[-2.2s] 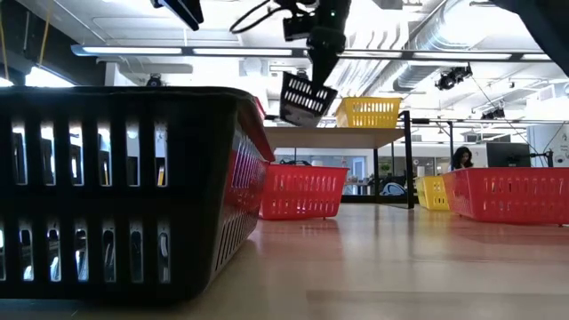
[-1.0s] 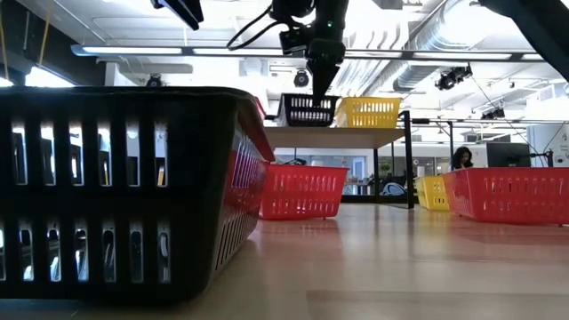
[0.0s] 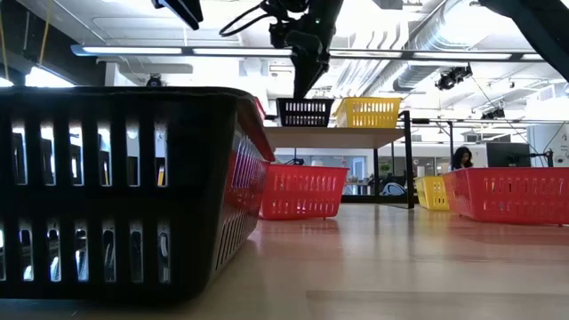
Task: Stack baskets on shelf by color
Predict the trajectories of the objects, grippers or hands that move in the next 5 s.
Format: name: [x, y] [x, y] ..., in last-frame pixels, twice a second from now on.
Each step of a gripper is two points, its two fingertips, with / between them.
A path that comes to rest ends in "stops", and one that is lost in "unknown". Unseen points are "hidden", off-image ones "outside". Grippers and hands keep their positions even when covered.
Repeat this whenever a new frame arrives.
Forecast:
yellow slotted plastic basket: [138, 185] [138, 185] [138, 185] [138, 185] [138, 185] [138, 185] [138, 185] [138, 185] [139, 139] [151, 64] [176, 32]
robot's left gripper: [196, 29]/[200, 23] [165, 35]/[167, 29] [155, 50]/[159, 46] [139, 102]/[146, 98] [143, 129]/[141, 132] [145, 151]/[140, 156] [144, 177]/[140, 185] [139, 182]/[138, 182] [143, 128]/[143, 128] [151, 37]/[151, 37] outside
robot's right gripper: [297, 100]/[298, 101] [312, 66]/[313, 68] [322, 44]/[323, 46] [322, 44]/[322, 46] [323, 45]/[324, 46] [324, 45]/[324, 47] [324, 45]/[324, 47] [323, 45]/[324, 47] [322, 40]/[323, 42] [316, 18]/[319, 21] outside

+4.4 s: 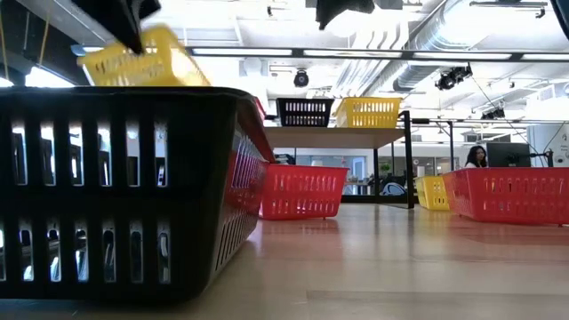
yellow slotted plastic basket: [146, 70] [171, 38] [196, 6] [216, 18] [227, 32] [230, 31] [228, 24] [231, 25] [243, 35] [269, 42] [317, 46]
robot's left gripper: [146, 58]/[146, 58] outside outside [211, 17]/[211, 17] [219, 36]/[219, 36] [222, 34]/[222, 34] [223, 32]/[223, 32] [227, 34]/[224, 39] [227, 24]/[223, 40] [226, 12]/[222, 28] [223, 13]/[222, 29]
robot's right gripper: [317, 24]/[320, 27] outside outside outside outside/[271, 4] [251, 13]/[265, 25] [256, 26]/[259, 29] [260, 29]/[260, 29] [269, 37]/[269, 37] [294, 52]/[294, 52] [340, 43]/[340, 43]

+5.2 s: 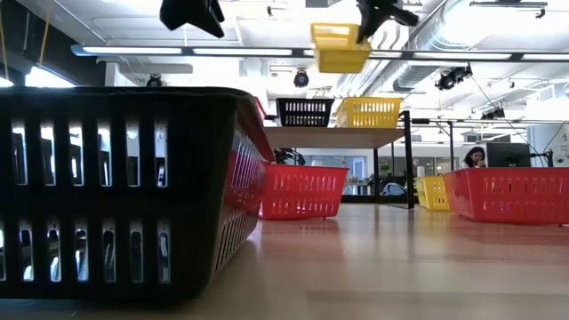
yellow slotted plastic basket: [340, 48] [361, 61] [354, 69] [373, 57] [384, 62] [370, 78] [368, 86] [368, 93] [367, 105] stops
robot's left gripper: [222, 21]/[222, 35] [222, 30]/[223, 43] [222, 30]/[223, 43] [221, 30]/[222, 43] [222, 30]/[222, 44] [222, 30]/[222, 44] [222, 30]/[222, 43] [222, 30]/[222, 43] [222, 30]/[222, 43] [219, 26]/[220, 39] [196, 23]/[195, 19]
robot's right gripper: [360, 46]/[360, 46] [380, 57]/[380, 57] [371, 72]/[371, 72] [386, 51]/[386, 51] [401, 60]/[401, 60] [388, 81]/[388, 81] [390, 87]/[390, 87] [391, 89]/[394, 91] [382, 89]/[388, 92] [382, 69]/[388, 74] [367, 29]/[372, 36]

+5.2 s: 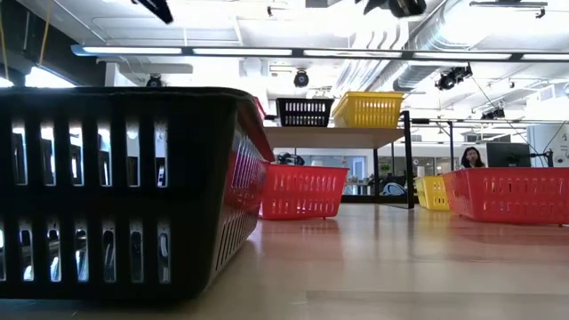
robot's left gripper: [172, 24]/[166, 11] [95, 6]/outside outside outside outside outside outside outside outside [95, 25]/[95, 25] [162, 39]/[163, 39]
robot's right gripper: [357, 4]/[362, 13] outside outside outside outside outside outside outside outside outside outside

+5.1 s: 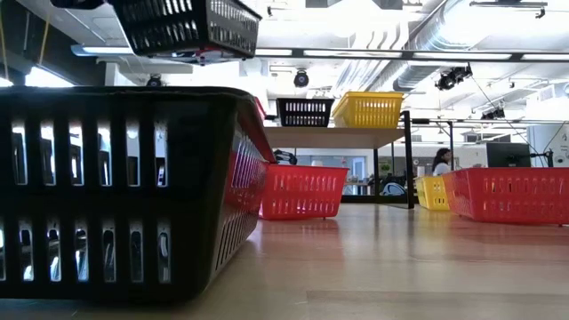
black slotted plastic basket: [188, 24] [196, 33] [205, 43] [216, 58] [229, 77] [241, 96] [265, 68] [294, 26] [300, 44] [306, 62] [307, 73]
robot's left gripper: [166, 43]/[166, 43] [174, 53]/[174, 53] [176, 58]/[176, 58] [195, 55]/[196, 55] [193, 56]/[197, 54] [187, 58]/[203, 48] [192, 47]/[202, 38] [186, 33]/[194, 26] [189, 38]/[196, 32] [188, 42]/[195, 37] [188, 43]/[196, 38]
robot's right gripper: outside outside [191, 18]/[199, 25] [206, 42]/[213, 47] [210, 45]/[210, 45] [236, 68]/[236, 68] [262, 33]/[262, 33] outside outside [314, 50]/[314, 50] [312, 75]/[312, 75]

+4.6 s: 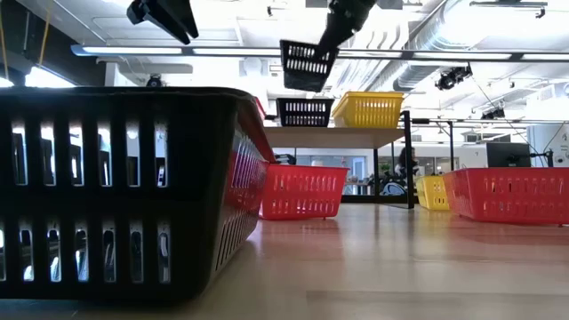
black slotted plastic basket: [308, 66] [307, 75] [306, 84] [306, 92] [306, 101] [306, 109] stops
red slotted plastic basket: [300, 192] [300, 192] [300, 192] [300, 192] [300, 192] [300, 192] [300, 192] [300, 192] [300, 192] [298, 180] [294, 149]
robot's left gripper: [188, 43]/[195, 38] [188, 43]/[196, 37] [188, 43]/[196, 38] [188, 43]/[196, 37] [188, 43]/[196, 37] [188, 42]/[196, 36] [210, 40]/[217, 31] [245, 51]/[251, 40] [268, 105]/[274, 97] [285, 158]/[292, 155] [287, 199]/[292, 200]
robot's right gripper: [314, 58]/[314, 58] [313, 76]/[313, 76] [311, 90]/[311, 90] [313, 91]/[313, 91] [309, 82]/[310, 81] [313, 54]/[315, 56] [317, 25]/[322, 28] [317, 3]/[323, 8] outside/[322, 3] [321, 3]/[328, 8] [326, 7]/[332, 12]

